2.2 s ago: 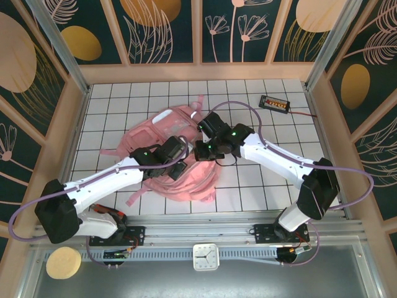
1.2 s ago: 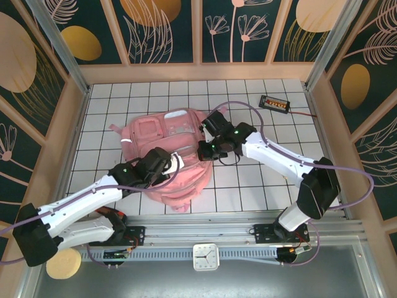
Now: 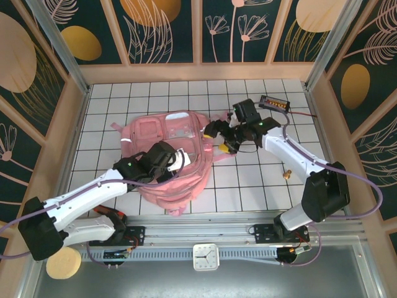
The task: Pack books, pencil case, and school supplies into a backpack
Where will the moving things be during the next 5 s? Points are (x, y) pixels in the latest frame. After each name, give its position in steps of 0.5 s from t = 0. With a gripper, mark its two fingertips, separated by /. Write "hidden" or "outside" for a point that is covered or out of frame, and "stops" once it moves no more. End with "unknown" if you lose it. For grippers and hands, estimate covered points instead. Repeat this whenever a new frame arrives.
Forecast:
pink backpack: (167, 158) (167, 158) (166, 160) (164, 162) (162, 164) (161, 167) (161, 167) (161, 167) (161, 167) (161, 167) (163, 164)
robot's left gripper: (166, 152)/(173, 168) (174, 154)/(179, 166) (173, 160)/(174, 160) (168, 162)/(168, 162) (166, 164)/(166, 165) stops
robot's right gripper: (205, 136)/(218, 146) (202, 139)/(214, 153) (197, 146)/(205, 158) (192, 154)/(196, 163) (187, 159)/(190, 169) (190, 137)/(197, 141) (191, 166)/(194, 154) (187, 166)/(189, 154) (186, 168)/(186, 161) (187, 166)/(187, 166) (188, 155)/(188, 155)

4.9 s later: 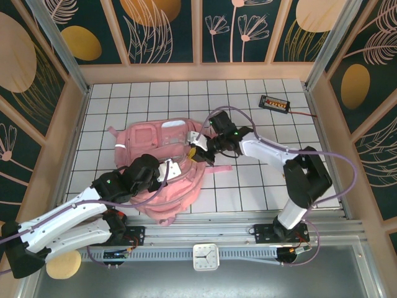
pink backpack: (161, 166) (169, 155) (176, 143) stops
robot's left gripper: (164, 167)/(164, 167) (168, 160)/(168, 160) (190, 140)/(193, 147) (187, 105)/(207, 122) (141, 121)/(165, 121) (122, 138)/(148, 135) (115, 140)/(139, 134) (101, 145)/(124, 137) (101, 141)/(123, 135) (109, 134)/(131, 130) (107, 138)/(129, 134)
robot's right gripper: (190, 157)/(190, 156) (188, 137)/(188, 136) (211, 116)/(223, 100) (242, 95)/(265, 83) (258, 100)/(282, 98) (260, 121)/(283, 123) (260, 132)/(281, 132) (263, 136)/(283, 136) (266, 132)/(287, 133) stops

